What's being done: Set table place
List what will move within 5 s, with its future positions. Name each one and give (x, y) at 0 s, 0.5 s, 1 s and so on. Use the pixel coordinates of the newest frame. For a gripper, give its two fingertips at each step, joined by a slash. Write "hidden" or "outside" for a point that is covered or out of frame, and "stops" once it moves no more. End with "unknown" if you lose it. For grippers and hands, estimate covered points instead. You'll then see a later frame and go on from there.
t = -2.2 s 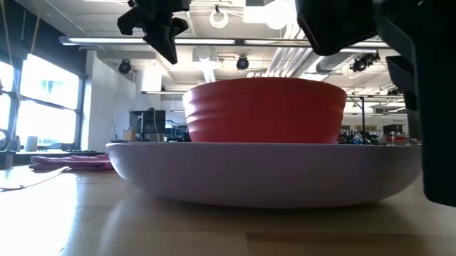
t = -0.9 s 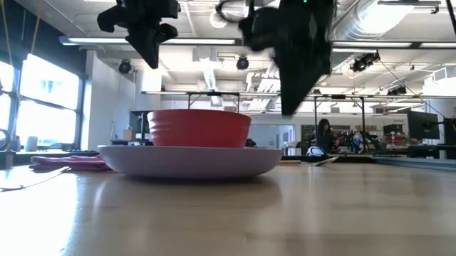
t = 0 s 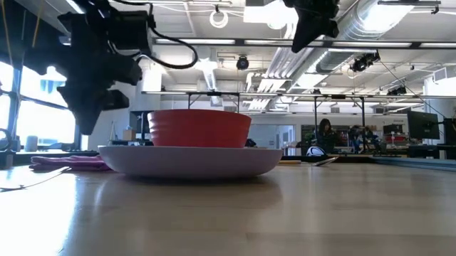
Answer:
pale lilac plate: (190, 161) (191, 161) (224, 162) (246, 163) (246, 163) (246, 163) (241, 162) (235, 161) (230, 161) stops
red ribbed bowl: (199, 134) (200, 134) (226, 134) (244, 134) (244, 134) (244, 134) (239, 135) (234, 136) (230, 136) stops
robot's left gripper: (88, 133)/(88, 133) (100, 155)/(100, 155) (143, 151)/(143, 151) (169, 128)/(169, 128) (163, 59)/(163, 59) (155, 55)/(155, 55) stops
robot's right gripper: (295, 53)/(295, 53) (302, 43)/(302, 43) (306, 39)/(306, 39) (317, 42)/(317, 42) (312, 54)/(312, 54) (318, 131)/(318, 131) (317, 157)/(317, 157) (302, 159)/(302, 159) (273, 74)/(273, 74) (247, 109)/(247, 109) (251, 120)/(251, 120)

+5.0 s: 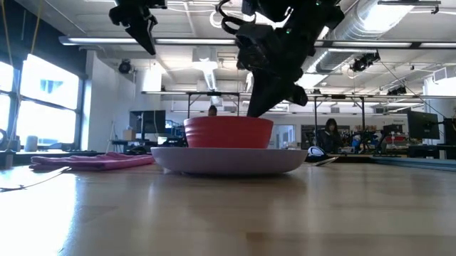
red ribbed bowl: (229, 137) (238, 137) stops
metal fork with teal patterned handle: (18, 186) (18, 186) (18, 186) (18, 186) (18, 186) (18, 186) (22, 187) (21, 187) (19, 188) (19, 186) (46, 144)
robot's left gripper: (154, 55)/(154, 55) (154, 55)/(154, 55) (135, 62)/(135, 62) (57, 86)/(56, 85) (11, 107)/(3, 102) outside outside outside outside outside outside
robot's right gripper: (251, 120)/(251, 120) (254, 110)/(254, 110) (267, 57)/(267, 57) (282, 52)/(282, 52) (287, 52)/(287, 52) (302, 32)/(302, 32) (305, 30)/(305, 30) (302, 29)/(302, 29) (302, 29)/(302, 29) (301, 29)/(301, 29) (298, 27)/(298, 27)

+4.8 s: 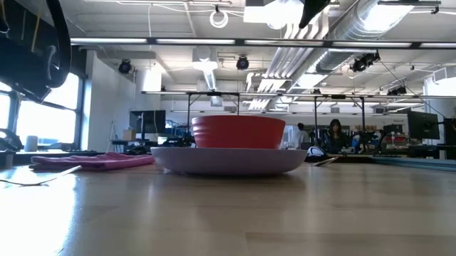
metal fork with teal patterned handle: (24, 182) (80, 87) (147, 24) (150, 22) (152, 19) (155, 17) (155, 16) (155, 17) (156, 18) (188, 19) (268, 43)
robot's left gripper: outside (92, 87)/(93, 87) (149, 28)/(149, 28) (157, 21)/(157, 21) (157, 21)/(157, 21) (157, 21)/(157, 21) (156, 21)/(156, 21) (157, 22)/(157, 22) (157, 23)/(158, 23) (159, 20)/(163, 19) (154, 21)/(161, 20)
robot's right gripper: (301, 29)/(301, 29) (289, 23)/(289, 23) outside outside outside/(169, 1) outside/(164, 1) outside/(164, 2) (161, 2)/(166, 9) outside (184, 9)/(184, 9) (272, 36)/(272, 36)

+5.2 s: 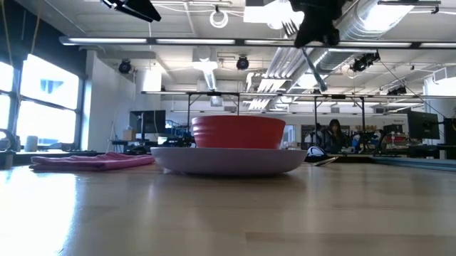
metal fork with teal patterned handle: (305, 55) (340, 107) (367, 145) (375, 161) (367, 167) (349, 158) (338, 166) (340, 168) (342, 169) stops
robot's right gripper: (296, 47)/(296, 47) (330, 96)/(330, 96) (349, 136)/(349, 136) (350, 162)/(350, 162) (346, 167)/(346, 167) (339, 159)/(339, 159) (324, 167)/(324, 167) (330, 172)/(330, 172) (328, 173)/(333, 177) (328, 167)/(338, 173) (335, 137)/(344, 142)

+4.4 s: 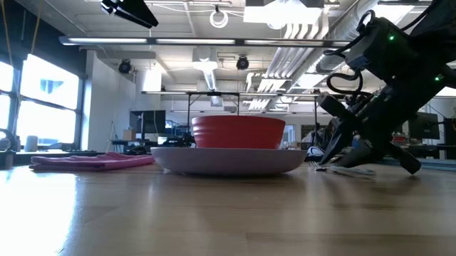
metal spoon with wooden handle: (304, 162) (304, 162) (304, 162) (303, 162) (302, 162) (302, 162) (300, 162) (295, 162) stops
robot's right gripper: (325, 167)/(335, 174) (338, 148)/(348, 153) (332, 118)/(340, 121) (334, 142)/(342, 146) (334, 148)/(342, 152) (322, 162)/(329, 167) (317, 159)/(324, 164) (311, 146)/(318, 152) (324, 153)/(331, 158) (320, 155)/(327, 160) (308, 160)/(315, 166)

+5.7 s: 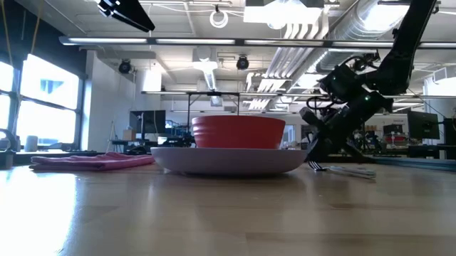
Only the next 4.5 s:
metal spoon with wooden handle: (291, 161) (249, 99) (252, 54) (243, 42) (238, 40) (236, 38) (227, 46) (212, 58) (210, 91) (206, 102)
robot's left gripper: (150, 31)/(154, 30) (164, 55)/(162, 52) (191, 44)/(187, 43) (219, 43)/(217, 42) (214, 52)/(212, 49) (214, 52)/(214, 50) (211, 54)/(211, 53) (184, 64)/(184, 64) (172, 89)/(172, 89) (171, 100)/(170, 100)
robot's right gripper: (305, 159)/(305, 160) (280, 106)/(280, 106) (288, 50)/(288, 50) (280, 39)/(280, 39) (273, 33)/(273, 33) (272, 32)/(272, 32) (272, 30)/(272, 31) (316, 38)/(321, 41) (315, 28)/(321, 31) (316, 28)/(321, 32)

